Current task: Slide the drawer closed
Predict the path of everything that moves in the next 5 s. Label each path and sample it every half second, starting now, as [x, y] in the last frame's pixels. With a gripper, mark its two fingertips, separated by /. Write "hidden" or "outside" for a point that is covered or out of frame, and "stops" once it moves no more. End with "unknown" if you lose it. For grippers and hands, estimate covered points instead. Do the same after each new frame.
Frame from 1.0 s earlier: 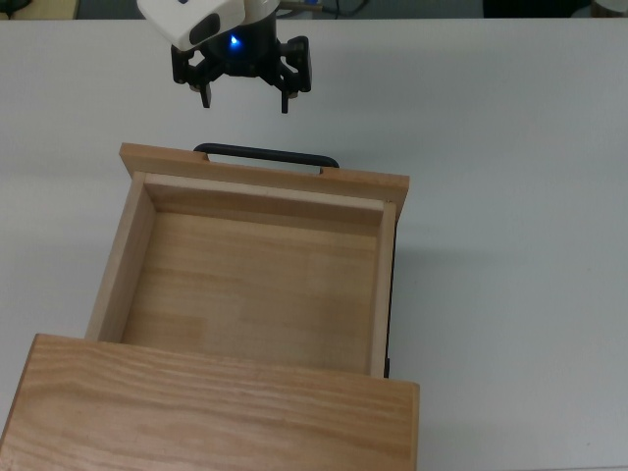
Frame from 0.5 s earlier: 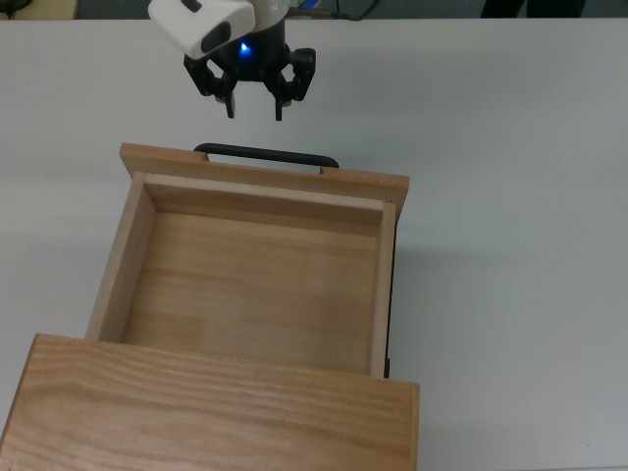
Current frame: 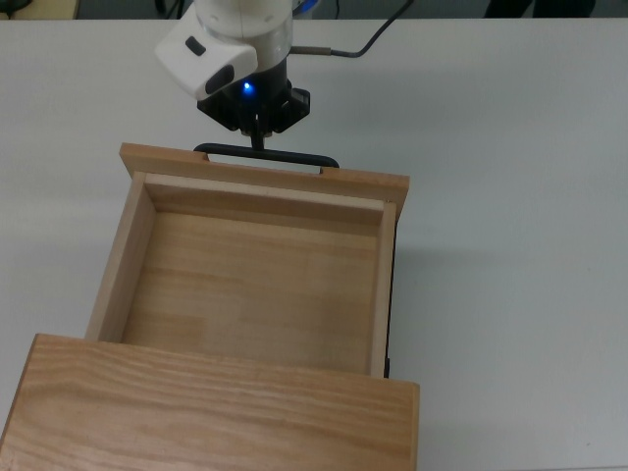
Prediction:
wooden drawer with black handle: [253, 271] [250, 288] [242, 334] [230, 397] [221, 447] [218, 464] stops
gripper: [259, 146]/[262, 146] [258, 181]/[259, 182] [249, 224]/[250, 224] [241, 282]/[242, 282] [237, 339]/[238, 339] [230, 367]/[231, 367] [229, 363]/[230, 363] [241, 286]/[242, 286] [240, 152]/[241, 152] [225, 63]/[249, 66] [207, 32]/[273, 40]

